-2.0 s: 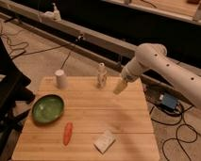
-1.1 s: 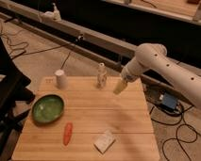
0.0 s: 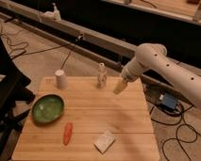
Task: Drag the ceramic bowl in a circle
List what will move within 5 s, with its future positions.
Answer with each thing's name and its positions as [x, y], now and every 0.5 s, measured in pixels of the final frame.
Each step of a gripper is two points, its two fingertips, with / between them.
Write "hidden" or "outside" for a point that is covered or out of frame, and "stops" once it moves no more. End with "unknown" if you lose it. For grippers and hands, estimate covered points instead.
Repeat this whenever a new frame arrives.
green ceramic bowl: [48, 109] [48, 109] [48, 109] [48, 109] [48, 109] [48, 109] [48, 109] [48, 109] [48, 109] [46, 113] [53, 114]
robot's right gripper: [116, 93]/[121, 77] [106, 92]/[113, 77] [90, 101]/[96, 87] [73, 104]/[78, 90] [67, 103]/[72, 89] [67, 103]/[72, 89] [61, 103]/[66, 89] [53, 105]/[58, 91] [52, 107]/[57, 94] [54, 105]/[56, 100] [59, 101]/[59, 101]

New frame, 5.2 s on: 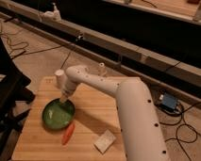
green ceramic bowl: [58, 114] [66, 109] [64, 103] [58, 105] [55, 112] [58, 105] [56, 104] [56, 108] [63, 108] [58, 110] [54, 112]
robot's right gripper: [63, 101]/[63, 100] [75, 97]/[75, 96] [72, 89]/[73, 88] [58, 93]/[58, 92] [61, 99]/[62, 98] [73, 91]/[74, 90] [60, 92]/[60, 91] [61, 98]/[62, 97] [77, 93]/[77, 93] [67, 90]/[67, 89] [57, 98]/[58, 97]

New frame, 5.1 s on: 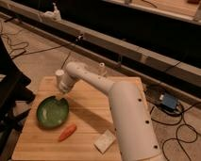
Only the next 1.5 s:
green ceramic bowl: [53, 112] [66, 107] [62, 107] [59, 113]
robot's right gripper: [59, 99]/[59, 98] [76, 97]/[76, 96] [68, 93]/[69, 92] [62, 101]/[63, 101]

